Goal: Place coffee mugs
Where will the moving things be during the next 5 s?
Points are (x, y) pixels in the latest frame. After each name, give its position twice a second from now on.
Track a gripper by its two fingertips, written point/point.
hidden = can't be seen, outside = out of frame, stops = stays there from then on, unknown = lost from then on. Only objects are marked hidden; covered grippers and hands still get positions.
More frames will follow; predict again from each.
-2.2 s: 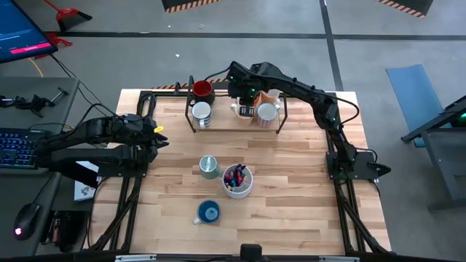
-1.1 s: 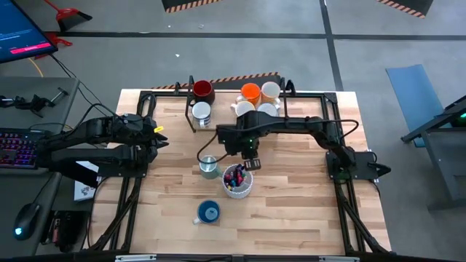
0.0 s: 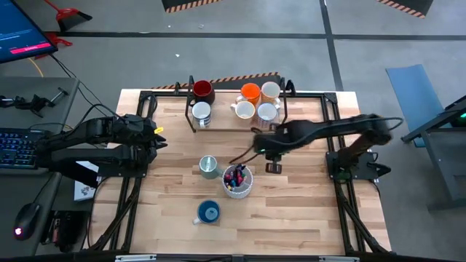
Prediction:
pale green mug: (210, 167) (210, 167) (210, 167) (210, 167) (210, 167) (210, 167) (210, 167) (219, 162) (229, 156) (237, 153) (243, 154)
robot's left gripper: (166, 141)/(167, 145) (174, 139)/(175, 143) (195, 147)/(195, 151) (205, 160)/(205, 165) (204, 166)/(203, 170) (200, 166)/(200, 170) (202, 163)/(202, 167) (210, 157)/(211, 162) (223, 152)/(223, 156) (236, 153)/(236, 157) (241, 152)/(240, 156)
robot's right gripper: (267, 154)/(268, 150) (271, 164)/(271, 161) (267, 160)/(267, 157) (267, 160)/(268, 157) (269, 161)/(269, 157) (270, 162)/(270, 158) (266, 155)/(266, 151) stops

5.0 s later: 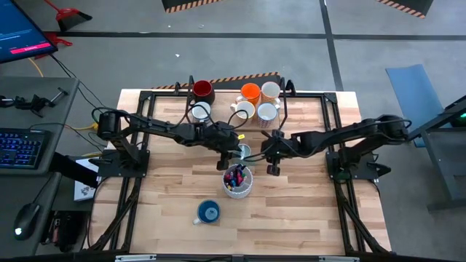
pale green mug: (243, 154) (243, 154) (242, 154) (242, 154) (242, 154) (247, 153) (249, 151) stops
robot's right gripper: (262, 156)/(263, 153) (255, 161)/(255, 158) (252, 165)/(252, 162) (252, 162)/(252, 161) (253, 160)/(253, 160) (259, 158)/(259, 157) (261, 155)/(262, 154) (257, 153)/(257, 152) (252, 149)/(252, 149) (249, 148)/(249, 148) (246, 148)/(247, 147)

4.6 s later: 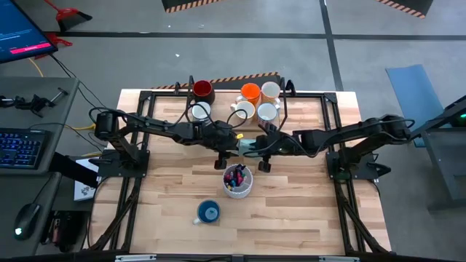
pale green mug: (250, 148) (252, 151) (255, 154) (254, 155) (251, 155) (248, 155) (249, 155) (258, 156) (283, 160) (297, 167) (301, 172)
robot's right gripper: (249, 148)/(249, 148) (247, 148)/(247, 147) (254, 152)/(254, 151) (250, 154)/(251, 153) (246, 153)/(246, 153) (243, 151)/(243, 151) (250, 153)/(250, 152) (256, 154)/(256, 153) (270, 155)/(270, 155) (282, 162)/(282, 162) (286, 168)/(287, 167)

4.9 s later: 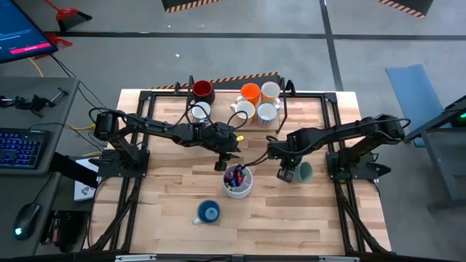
pale green mug: (301, 172) (297, 171) (293, 169) (289, 168) stops
blue mug with white handle: (208, 212) (208, 212) (208, 212) (208, 212) (208, 212) (208, 212) (208, 212) (207, 213) (205, 214) (205, 208) (214, 156)
robot's left gripper: (240, 153)/(239, 157) (240, 153)/(239, 157) (238, 154)/(237, 158) (237, 154)/(236, 158) (224, 152)/(223, 156) (209, 173)/(208, 178) (211, 194)/(210, 199) (208, 200)/(207, 205) (213, 203)/(212, 208) (207, 197)/(207, 197) (214, 145)/(214, 145)
robot's right gripper: (286, 167)/(286, 167) (283, 167)/(283, 166) (277, 167)/(278, 166) (269, 165)/(270, 161) (255, 154)/(256, 149) (263, 156)/(264, 150) (266, 156)/(266, 150) (267, 152)/(268, 147) stops

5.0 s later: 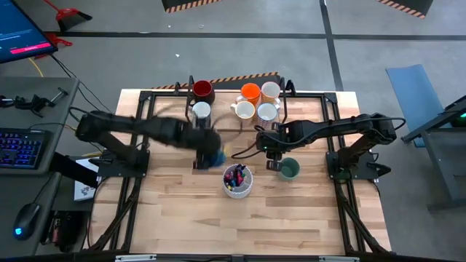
blue mug with white handle: (214, 156) (219, 120) (224, 91) (224, 94) (225, 96) stops
black handheld controller: hidden hidden (202, 247) (206, 243) (210, 239) (210, 239) (210, 239) (211, 239) (211, 239) (210, 238) hidden
robot's left gripper: (214, 145)/(214, 145) (215, 96)/(215, 96) (219, 81)/(219, 81) (222, 84)/(222, 84) (224, 88)/(224, 88) (223, 88)/(223, 88) (222, 90)/(222, 90) (221, 91)/(221, 91) (222, 90)/(222, 92) (223, 87)/(224, 90) (210, 91)/(212, 94)
robot's right gripper: (268, 152)/(269, 147) (274, 159)/(275, 153) (281, 168)/(282, 163) (282, 174)/(283, 168) (283, 178)/(284, 172) (282, 177)/(284, 172) (282, 178)/(284, 172) (282, 178)/(284, 172) (282, 177)/(284, 172) (282, 178)/(283, 172) (285, 175)/(287, 170)

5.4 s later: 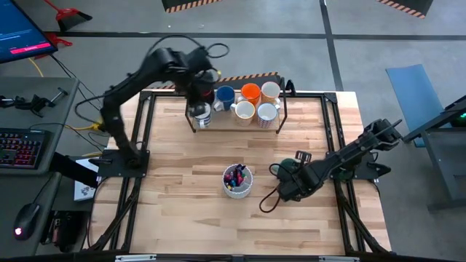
pale green mug: (288, 169) hidden (288, 169) hidden hidden hidden (257, 130) (243, 124) hidden hidden hidden
robot's left gripper: (204, 101)/(204, 104) (170, 103)/(171, 107) (161, 124)/(161, 128) (156, 138)/(157, 141) (156, 136)/(156, 140) (158, 134)/(159, 138) (158, 133)/(159, 137) (161, 132)/(162, 136) (164, 132)/(164, 136) (167, 134)/(167, 138) (168, 138)/(169, 142)
robot's right gripper: (292, 176)/(294, 170) (287, 173)/(288, 168) (280, 169)/(282, 164) (283, 175)/(285, 170) (285, 178)/(287, 173) (281, 177)/(281, 176) (266, 150)/(266, 150) (239, 132)/(239, 132) (223, 131)/(223, 131) stops

